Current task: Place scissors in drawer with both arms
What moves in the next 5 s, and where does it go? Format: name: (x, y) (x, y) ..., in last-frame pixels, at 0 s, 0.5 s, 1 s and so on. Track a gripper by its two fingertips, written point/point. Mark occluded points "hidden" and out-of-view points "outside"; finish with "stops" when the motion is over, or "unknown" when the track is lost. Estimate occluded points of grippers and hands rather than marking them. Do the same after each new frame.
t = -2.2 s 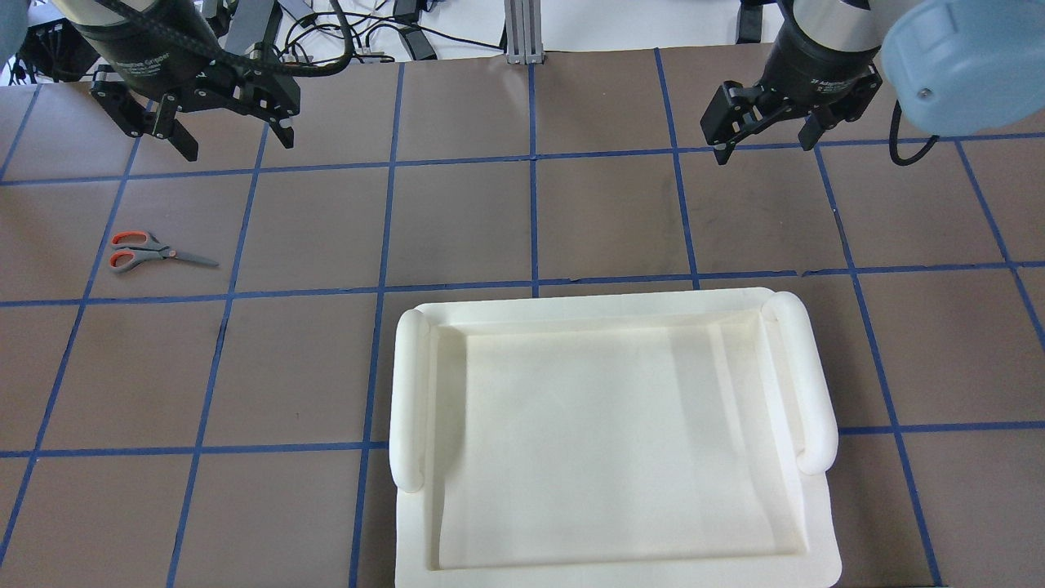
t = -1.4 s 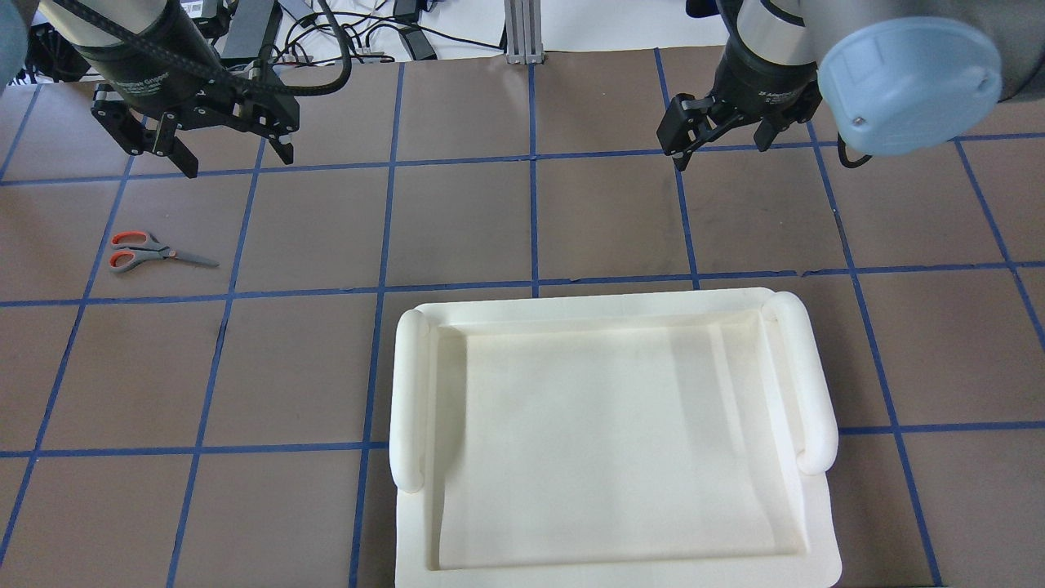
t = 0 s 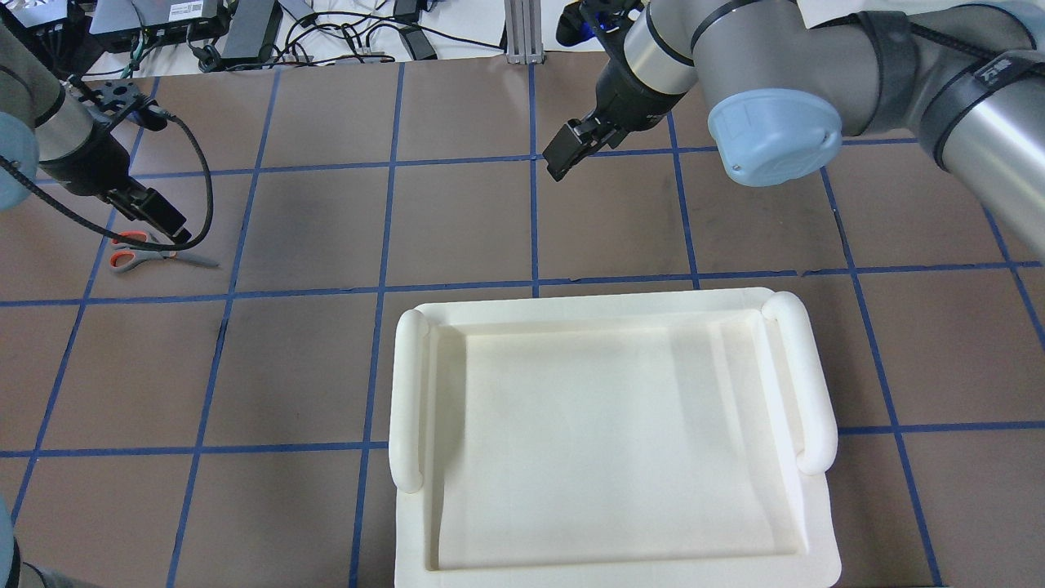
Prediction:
orange and grey scissors: (157, 253) (157, 253) (157, 253) (157, 253) (157, 253) (157, 253) (157, 253) (157, 253) (151, 248) (139, 233) (128, 211)
robot's left gripper: (142, 219)/(187, 242) (119, 216)/(137, 258) (147, 206)/(141, 253) (169, 206)/(151, 253) (180, 223)/(159, 269) (172, 230)/(151, 276) (176, 236)/(157, 278) (173, 245)/(161, 270) (168, 247)/(161, 263) (153, 232)/(145, 248) (147, 210)/(140, 227)
robot's right gripper: (556, 173)/(607, 144) (543, 182)/(589, 148) (523, 236)/(545, 192) (543, 281)/(541, 228) (580, 288)/(567, 235) (585, 294)/(571, 245) (581, 300)/(568, 252) (580, 293)/(571, 246) (577, 298)/(571, 253) (581, 315)/(575, 270) (586, 321)/(579, 277)

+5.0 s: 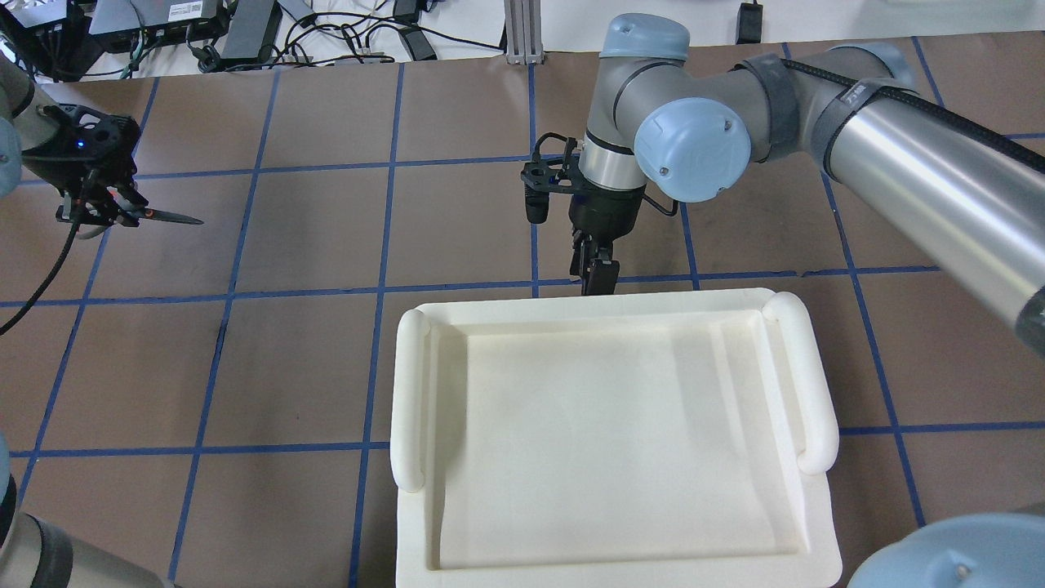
orange and grey scissors: (127, 211) (157, 194) (197, 191) (229, 189) stops
wooden drawer with white handle: hidden hidden hidden hidden (583, 385) (582, 378) (581, 371) (581, 366) (581, 363) (581, 359) (581, 354)
robot's left gripper: (147, 209)/(140, 227) (175, 185)/(168, 205) (220, 178)/(215, 199) (245, 182)/(241, 204) stops
robot's right gripper: (586, 321)/(579, 277) (584, 323)/(578, 280) (588, 314)/(582, 270) (588, 305)/(582, 260) (598, 299)/(590, 254) (597, 292)/(589, 245) (597, 283)/(589, 235) (596, 270)/(588, 221) (598, 266)/(588, 218) stops

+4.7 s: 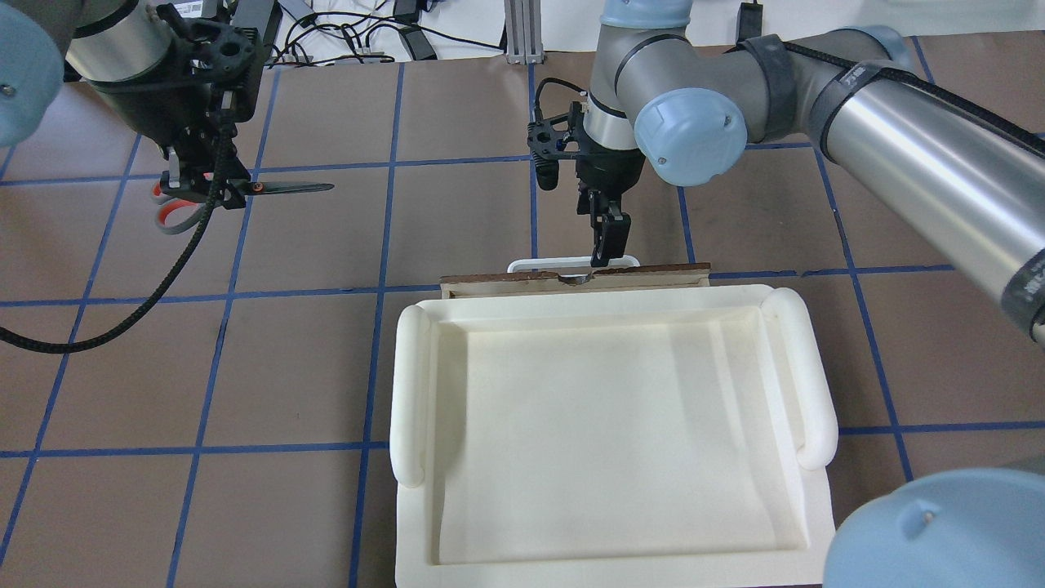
wooden drawer with white handle: (581, 358) (581, 350) (580, 343) (579, 336) (577, 328) stops
robot's right gripper: (599, 264)/(586, 215) (600, 256)/(588, 207) (595, 243)/(584, 193) (594, 237)/(583, 186) (593, 228)/(582, 178) (591, 219)/(580, 169) (586, 227)/(575, 177) (586, 233)/(575, 184) (584, 229)/(573, 181) (583, 222)/(571, 173) (585, 212)/(573, 163)

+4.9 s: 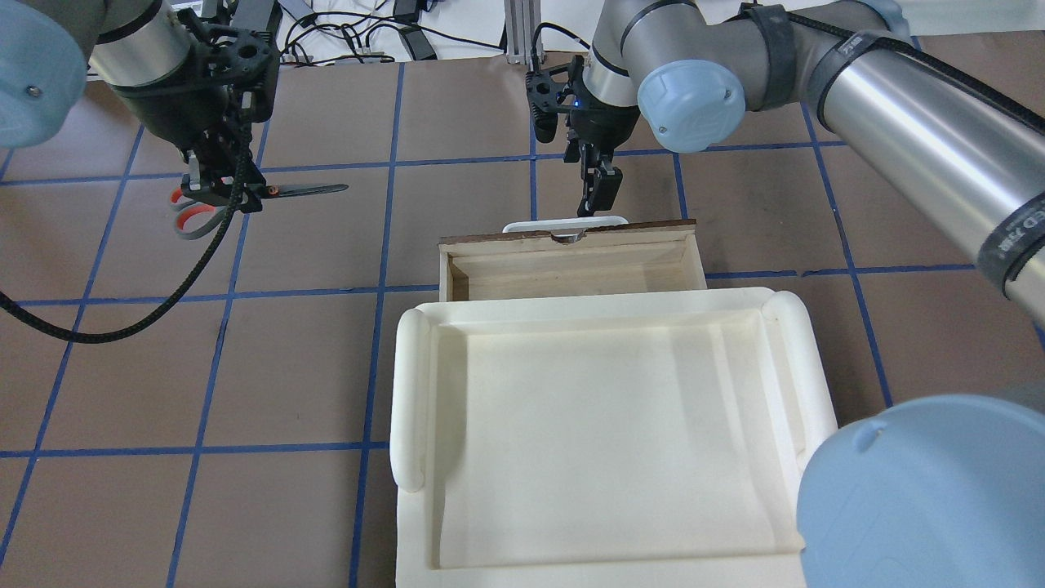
orange and grey scissors: (247, 194) (261, 196) (308, 194) (383, 193) (461, 205) (527, 235) (561, 258) (575, 268) (578, 274) (575, 279) (572, 284)
robot's left gripper: (261, 191)/(258, 212) (267, 191)/(264, 212) (305, 192)/(303, 213) (392, 183)/(392, 204) (470, 197)/(473, 217) (533, 227)/(537, 247) (566, 253)/(570, 273) (580, 263)/(583, 284) (581, 267)/(584, 287) (580, 253)/(588, 298) (577, 238)/(588, 299)
robot's right gripper: (585, 214)/(572, 164) (594, 199)/(581, 148) (652, 162)/(642, 106) (756, 138)/(752, 77) (764, 124)/(775, 65) (751, 112)/(787, 68) (746, 115)/(801, 89) (778, 133)/(850, 118) (764, 140)/(841, 131) (750, 153)/(827, 144) (742, 163)/(820, 150)

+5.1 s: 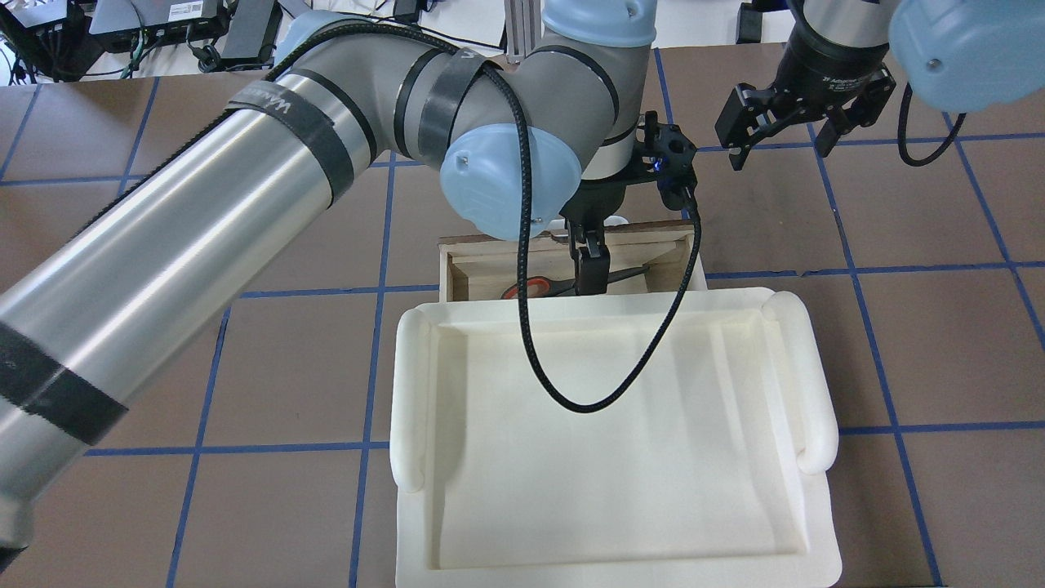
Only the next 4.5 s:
robot's left gripper: (574, 230)/(586, 292) (492, 162)/(514, 221) (355, 95)/(399, 143) (262, 106)/(339, 120) (229, 137)/(310, 126) (224, 175)/(308, 152) (231, 196)/(318, 186) (234, 191)/(320, 187) (242, 197)/(326, 191) (241, 207)/(326, 202)
robot's right gripper: (738, 163)/(817, 151) (724, 165)/(804, 154) (716, 170)/(799, 154) (707, 170)/(792, 155) (701, 162)/(784, 145) (696, 148)/(777, 133) stops

